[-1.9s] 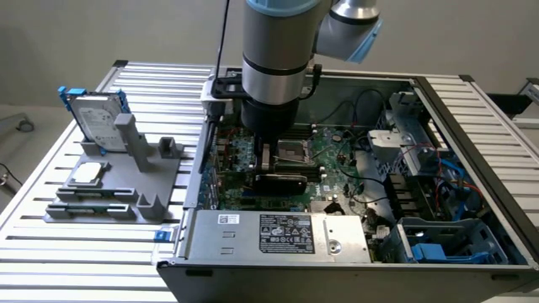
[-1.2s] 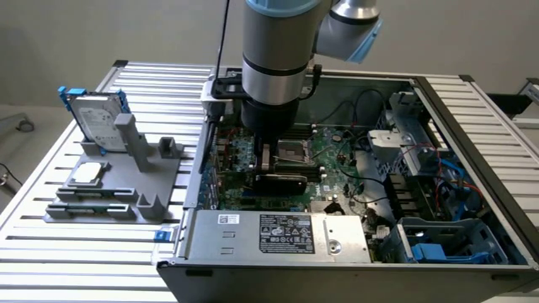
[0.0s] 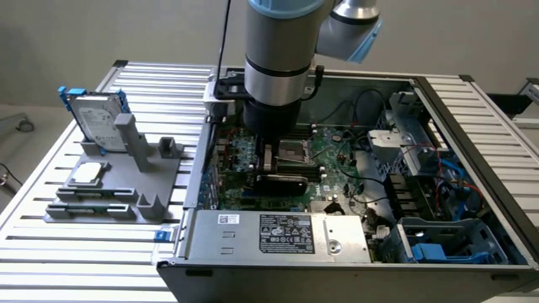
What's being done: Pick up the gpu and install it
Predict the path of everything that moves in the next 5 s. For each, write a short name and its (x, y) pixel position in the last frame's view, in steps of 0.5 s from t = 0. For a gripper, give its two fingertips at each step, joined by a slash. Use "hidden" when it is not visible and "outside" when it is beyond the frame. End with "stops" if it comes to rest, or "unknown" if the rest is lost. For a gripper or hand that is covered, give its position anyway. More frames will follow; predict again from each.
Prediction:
gripper: (264, 172)/(264, 172) (264, 172)/(264, 172) (264, 172)/(264, 173) (263, 173)/(263, 173) (264, 169)/(264, 169) (259, 165)/(259, 165) (251, 164)/(251, 164) (243, 163)/(243, 164) (235, 163)/(235, 163) (231, 162)/(231, 162) (229, 161)/(229, 161)

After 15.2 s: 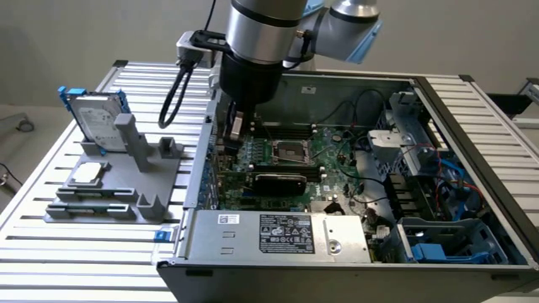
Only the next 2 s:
gripper: (231, 153)/(231, 153) (239, 154)/(239, 154) (249, 155)/(249, 156) (258, 155)/(258, 155) (258, 155)/(258, 155)

